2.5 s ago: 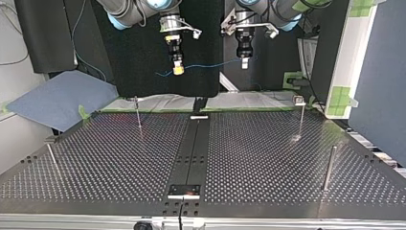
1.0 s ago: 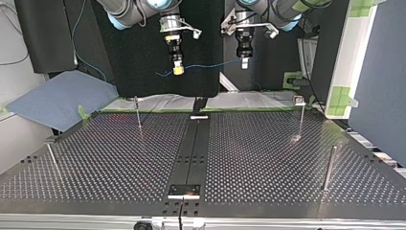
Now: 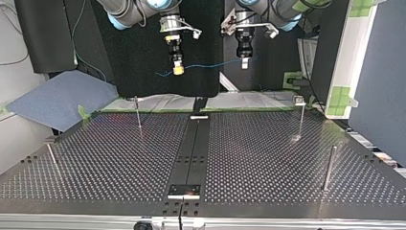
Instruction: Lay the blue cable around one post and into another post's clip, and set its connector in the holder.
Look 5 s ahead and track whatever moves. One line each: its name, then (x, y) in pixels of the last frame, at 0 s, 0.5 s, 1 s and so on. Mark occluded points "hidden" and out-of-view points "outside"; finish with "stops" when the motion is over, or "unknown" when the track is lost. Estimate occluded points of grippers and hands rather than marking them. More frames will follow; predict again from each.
robot's right gripper: (178, 70) (178, 70) (178, 70) (178, 70) (178, 70) (178, 70) (178, 70) (178, 70) (178, 70) (178, 70) (186, 61)

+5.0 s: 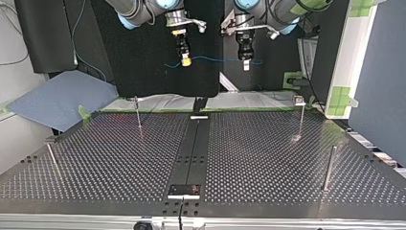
blue cable: (215, 60) (215, 64) (216, 72) (220, 83) (227, 92) (238, 100) (253, 108) (271, 118) (288, 130) (295, 142) (292, 149)
robot's left gripper: (246, 69) (246, 70) (249, 79) (259, 90) (275, 98) (293, 109) (323, 121) (361, 137) (383, 163) outside (403, 185)
robot's right gripper: (186, 61) (186, 61) (188, 70) (185, 84) (186, 97) (193, 103) (197, 110) (201, 115) (206, 124) (208, 138) (204, 146)

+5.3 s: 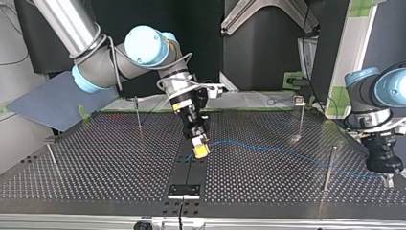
blue cable: (289, 151) (282, 153) (276, 155) (268, 153) (260, 148) (251, 145) (244, 141) (237, 137) (234, 128) (232, 117) (230, 112)
robot's left gripper: (389, 184) (374, 184) (363, 179) (347, 167) (329, 158) (323, 153) (313, 147) (314, 146) (322, 149) (316, 147) (317, 147)
robot's right gripper: (202, 148) (204, 152) (199, 151) (196, 142) (190, 131) (175, 126) (156, 118) (144, 105) (145, 86) (138, 66) (127, 57)

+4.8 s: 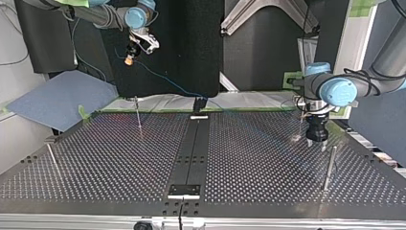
blue cable: (230, 113) (230, 109) (223, 117) (221, 112) (221, 113) (222, 114) (226, 110) (229, 103) stops
robot's left gripper: (317, 147) (317, 147) (317, 147) (319, 147) (319, 147) (319, 147) (319, 147) (317, 146) (319, 142) (344, 143) (387, 161)
robot's right gripper: (131, 60) (121, 58) (109, 72) (104, 69) (97, 67) (105, 65) (107, 72) (104, 79) (101, 82) stops

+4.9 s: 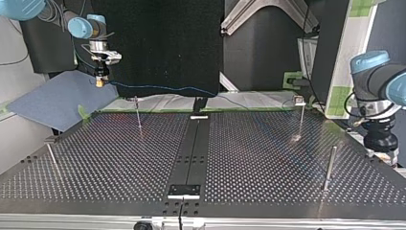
robot's left gripper: (382, 157) (395, 178) outside (381, 159) (358, 146) (354, 137) (348, 126) (356, 121) (357, 120) (356, 122) (324, 119)

